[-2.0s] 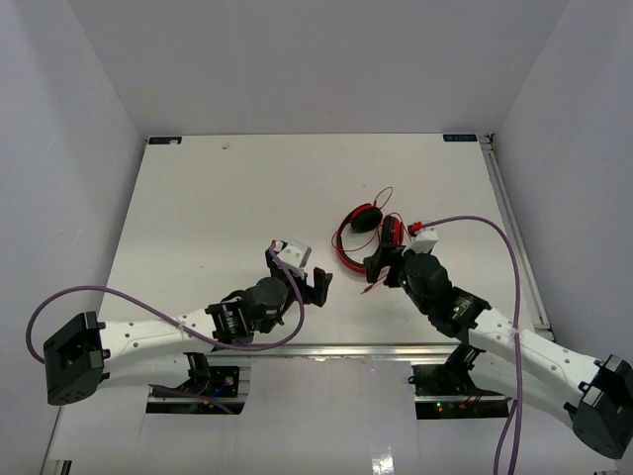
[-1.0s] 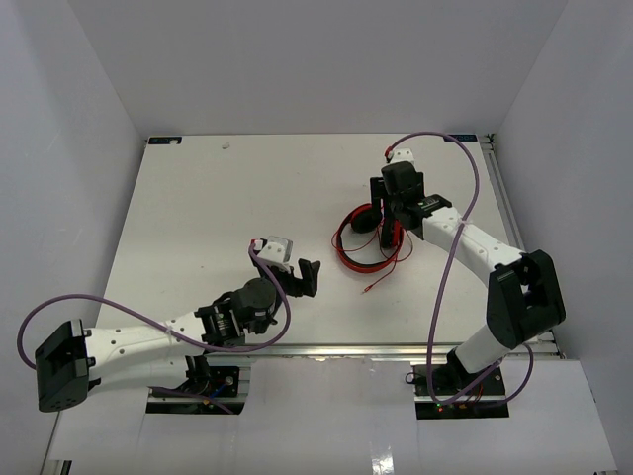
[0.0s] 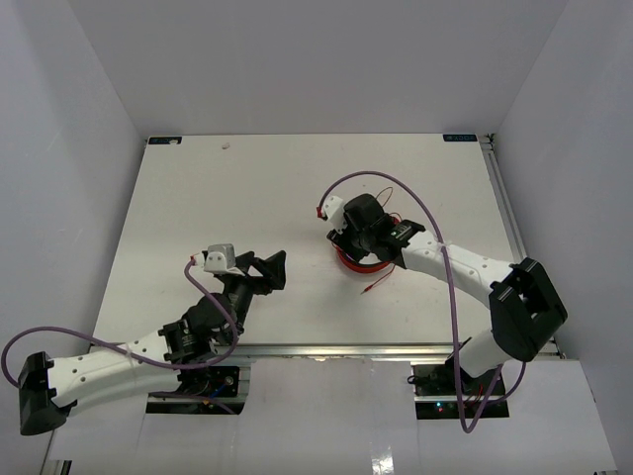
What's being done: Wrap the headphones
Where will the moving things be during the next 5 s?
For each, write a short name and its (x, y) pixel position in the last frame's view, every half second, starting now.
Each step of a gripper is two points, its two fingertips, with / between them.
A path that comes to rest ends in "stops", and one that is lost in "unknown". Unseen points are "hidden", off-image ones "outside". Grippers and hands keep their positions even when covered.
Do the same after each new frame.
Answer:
red and black headphones: (369, 238) (369, 238) (369, 238) (369, 238) (369, 238) (369, 238) (369, 238) (369, 238) (375, 250) (325, 195) (317, 220)
thin red headphone cable: (380, 240) (380, 240) (380, 240) (380, 239) (386, 232) (414, 230) (417, 232) (417, 232) (420, 235) (405, 226) (407, 232)
robot's left gripper: (255, 251)/(285, 251) (257, 253)/(286, 253) (257, 253)/(286, 253) (256, 253)/(286, 253) (261, 254)/(291, 255) (315, 256)/(341, 258) (331, 261)/(352, 258) (334, 255)/(354, 250) (341, 257)/(341, 257) (283, 200)/(283, 200) (276, 217)/(276, 217)
robot's right gripper: (347, 248)/(356, 235) (359, 252)/(365, 241) (362, 244)/(366, 236) (359, 237)/(359, 237) (378, 183)/(378, 183) (460, 184)/(460, 184) (459, 192)/(459, 192) (456, 191)/(456, 191) (454, 191)/(454, 191) (450, 184)/(450, 184) (455, 178)/(455, 178)

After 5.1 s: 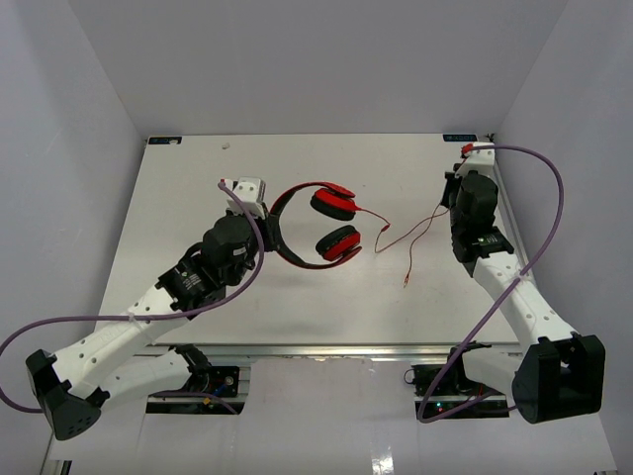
red and black headphones: (316, 225) (299, 207) (297, 214) (295, 219) (297, 224) (301, 240) (319, 281) (329, 290) (335, 299) (333, 298) (319, 284)
thin red headphone cable: (408, 233) (401, 240) (412, 232) (420, 244) (420, 245) (420, 250) (415, 262) (406, 263) (392, 257) (383, 245) (384, 243)
robot's left gripper: (276, 215)/(276, 215) (251, 208)/(251, 208) (253, 212)/(253, 212) (252, 215)/(252, 215) (256, 216)/(256, 216) (261, 224)/(261, 224) (292, 249)/(292, 249) (307, 249)/(307, 249) (316, 270)/(316, 270) (307, 276)/(307, 276) (282, 272)/(282, 272)
robot's right gripper: (455, 178)/(455, 178) (419, 179)/(442, 178) (366, 225)/(379, 209) (342, 246)/(350, 224) (337, 251)/(340, 240) (338, 252)/(338, 252) (325, 253)/(325, 253) (299, 269)/(299, 269) (291, 243)/(291, 243) (323, 188)/(323, 188) (331, 195)/(331, 195)

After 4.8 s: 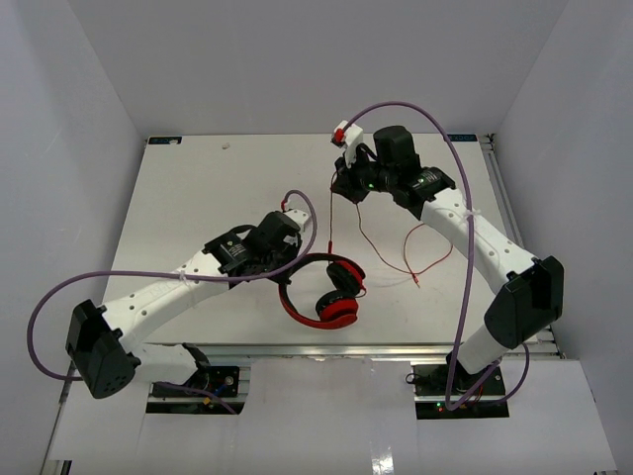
red and black headphones: (323, 291) (311, 271) (308, 244) (297, 219) (294, 210) (293, 207) (302, 218) (309, 230) (305, 230) (307, 265) (309, 258)
thin red headphone cable: (386, 240) (382, 248) (372, 250) (366, 250) (361, 250) (358, 250) (354, 247) (351, 257) (349, 268) (353, 278) (348, 239)
robot's left gripper: (290, 273)/(290, 273) (274, 261)/(274, 261) (269, 246)/(269, 246) (258, 227)/(258, 227) (252, 222)/(252, 222) (250, 218)/(250, 218) (262, 222)/(262, 222) (274, 231)/(274, 231) (269, 228)/(269, 228) (278, 246)/(278, 246) (275, 247)/(275, 247)
robot's right gripper: (331, 188)/(331, 188) (325, 224)/(325, 224) (311, 265)/(311, 265) (307, 282)/(307, 282) (315, 282)/(315, 282) (321, 277)/(321, 277) (318, 274)/(318, 274) (320, 274)/(320, 273) (321, 273)/(321, 273) (332, 262)/(332, 262) (355, 171)/(355, 171)

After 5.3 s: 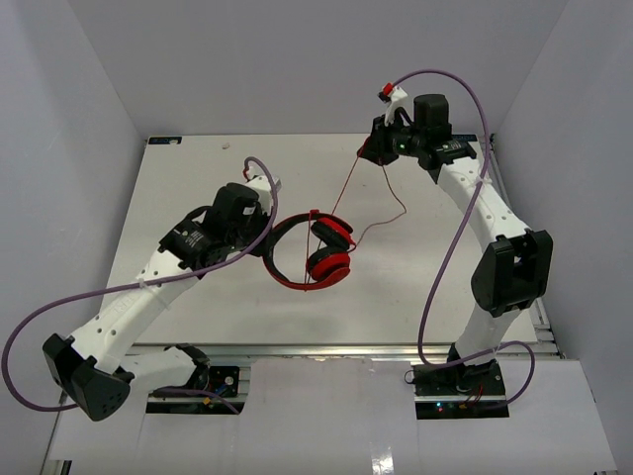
red and black headphones: (311, 250) (303, 258) (295, 249) (292, 232) (292, 223) (289, 210) (281, 197) (277, 203) (283, 218) (300, 240) (311, 248)
thin red headphone cable: (345, 211) (337, 224) (326, 241) (318, 244) (311, 246) (304, 242) (301, 237) (300, 240) (304, 246) (315, 246) (320, 237)
robot's left gripper: (274, 242)/(274, 242) (270, 248)/(270, 248) (258, 240)/(258, 240) (255, 225)/(255, 225) (246, 218)/(246, 218) (250, 221)/(250, 221) (236, 209)/(236, 209) (232, 219)/(232, 219) (241, 224)/(241, 224) (260, 242)/(260, 242) (279, 245)/(279, 245)
robot's right gripper: (358, 152)/(358, 152) (342, 173)/(342, 173) (314, 228)/(314, 228) (300, 269)/(300, 269) (292, 281)/(292, 281) (283, 286)/(283, 286) (304, 292)/(304, 292) (313, 281)/(313, 281) (316, 269)/(316, 269) (334, 240)/(334, 240) (337, 192)/(337, 192)

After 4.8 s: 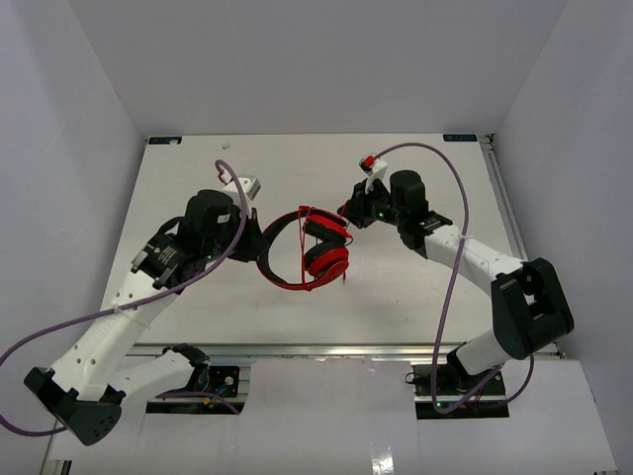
red and black headphones: (306, 247) (319, 250) (328, 261) (318, 259) (310, 249) (302, 242) (297, 220) (298, 213) (307, 216) (314, 222) (319, 223)
thin red headphone cable: (315, 240) (326, 232) (337, 235) (332, 236) (323, 242) (316, 244) (306, 224) (303, 216) (308, 217) (314, 221) (317, 221)
robot's left gripper: (269, 245)/(269, 245) (286, 243)/(286, 243) (294, 251)/(294, 251) (285, 255)/(285, 255) (273, 241)/(273, 241) (266, 237)/(266, 237) (254, 224)/(254, 224) (254, 221)/(254, 221) (270, 228)/(270, 228) (280, 241)/(280, 241) (289, 244)/(289, 244)
robot's right gripper: (339, 210)/(339, 210) (336, 190)/(336, 190) (337, 180)/(337, 180) (339, 179)/(339, 179) (325, 220)/(325, 220) (317, 256)/(317, 256) (307, 273)/(308, 272) (319, 270)/(319, 270) (317, 253)/(317, 253) (323, 246)/(324, 246) (327, 246)/(329, 244)

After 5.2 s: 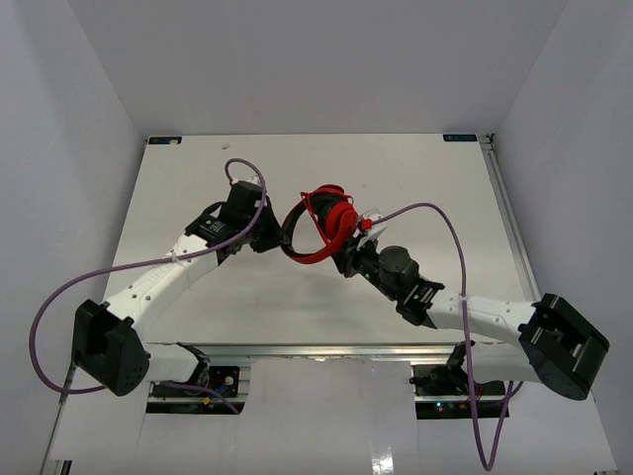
red and black headphones: (320, 224) (315, 230) (307, 222) (305, 223) (313, 223) (315, 221) (313, 218) (310, 217) (305, 215) (299, 215) (292, 216)
thin red headphone cable: (318, 222) (315, 226) (310, 222) (307, 224) (314, 222) (315, 219) (313, 216) (311, 215) (308, 213) (303, 214) (298, 217)
robot's left gripper: (289, 242)/(289, 242) (281, 245)/(281, 245) (271, 237)/(271, 237) (267, 238)/(267, 238) (282, 241)/(282, 241) (283, 241)/(283, 241) (284, 239)/(284, 239) (280, 240)/(280, 240) (274, 240)/(274, 240) (265, 237)/(265, 237) (257, 238)/(257, 238)
robot's right gripper: (326, 247)/(331, 244) (328, 256)/(336, 251) (337, 261)/(338, 260) (336, 269)/(336, 269) (330, 259)/(332, 259) (331, 247)/(331, 247) (330, 244)/(330, 244) (328, 243)/(328, 243) (328, 250)/(335, 247) (341, 271)/(351, 266) (353, 266)/(358, 263)

